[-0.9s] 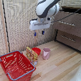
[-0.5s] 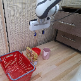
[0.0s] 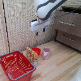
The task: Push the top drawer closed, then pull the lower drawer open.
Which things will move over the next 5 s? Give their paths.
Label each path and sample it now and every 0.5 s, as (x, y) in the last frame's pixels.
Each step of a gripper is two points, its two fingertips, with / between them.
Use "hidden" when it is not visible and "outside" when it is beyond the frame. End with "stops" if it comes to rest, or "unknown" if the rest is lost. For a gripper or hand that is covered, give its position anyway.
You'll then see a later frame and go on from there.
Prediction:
gripper: (44, 31)/(38, 34) (45, 29)/(39, 33) (46, 27)/(41, 32) (47, 26)/(43, 32) (49, 25)/(46, 32) (51, 24)/(49, 31) (54, 23)/(52, 30) (58, 22)/(56, 30) (62, 22)/(61, 29) (66, 22)/(64, 29) (66, 23)/(66, 25)

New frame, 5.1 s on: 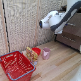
brown fabric drawer: (69, 23) (72, 21) (74, 20) stops
gripper: (66, 22)/(66, 24) (71, 20)/(71, 21) (76, 18)/(75, 19) (75, 18)/(74, 22) (71, 18)/(70, 25) (70, 25)/(68, 32) (69, 31)/(67, 37) (71, 35)/(68, 40) (71, 37)/(68, 42) (69, 38)/(67, 42) (69, 38)/(69, 39)

